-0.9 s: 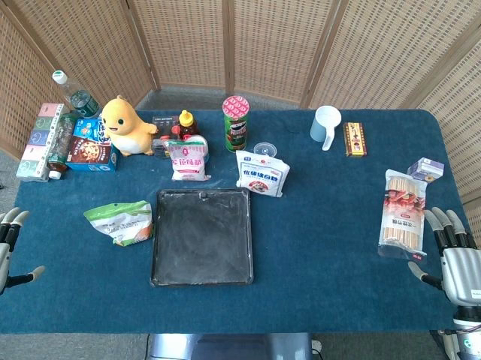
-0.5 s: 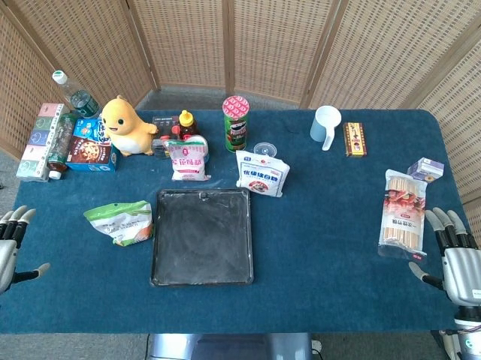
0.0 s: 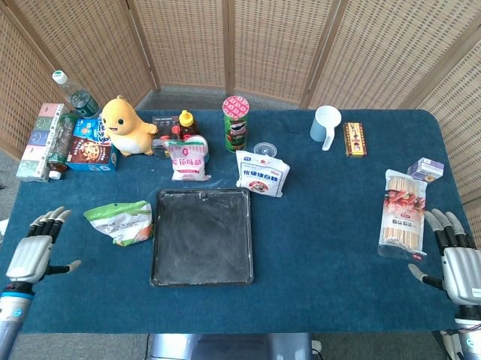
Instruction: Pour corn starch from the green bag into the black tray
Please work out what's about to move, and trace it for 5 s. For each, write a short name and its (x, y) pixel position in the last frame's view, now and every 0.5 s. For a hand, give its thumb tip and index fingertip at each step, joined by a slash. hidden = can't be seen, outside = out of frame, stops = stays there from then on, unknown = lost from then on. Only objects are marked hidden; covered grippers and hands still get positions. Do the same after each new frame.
green and white corn starch bag: (124, 222) (124, 222) (129, 226) (129, 218) (129, 216) (136, 229) (149, 229) (158, 229) (162, 230) (164, 229) (164, 222)
left robot hand: (80, 262)/(71, 211) (116, 253)/(105, 204) (138, 250)/(128, 202) (131, 236)/(124, 214) (125, 233)/(122, 213) (121, 236)/(124, 216) (133, 225)/(122, 205) (140, 217)/(127, 199) (138, 214)/(137, 199) (138, 213)/(146, 201) (138, 207)/(150, 198)
right robot hand: (410, 265)/(425, 211) (407, 266)/(422, 213) (406, 267)/(421, 214) (406, 267)/(421, 214) (406, 268)/(420, 214) stops

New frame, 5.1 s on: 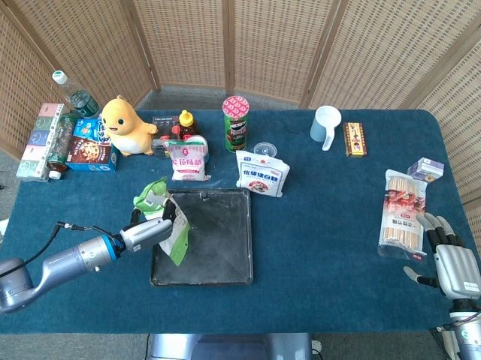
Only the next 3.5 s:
green and white corn starch bag: (164, 220) (166, 211) (156, 206) (123, 197) (116, 196) (130, 205) stops
left robot hand: (138, 206)/(150, 197) (139, 203)/(141, 192) (132, 208)/(119, 192) (117, 216)/(112, 197) (115, 221)/(105, 194) (117, 234)/(113, 185) (111, 241)/(104, 187) (58, 257)/(45, 202)

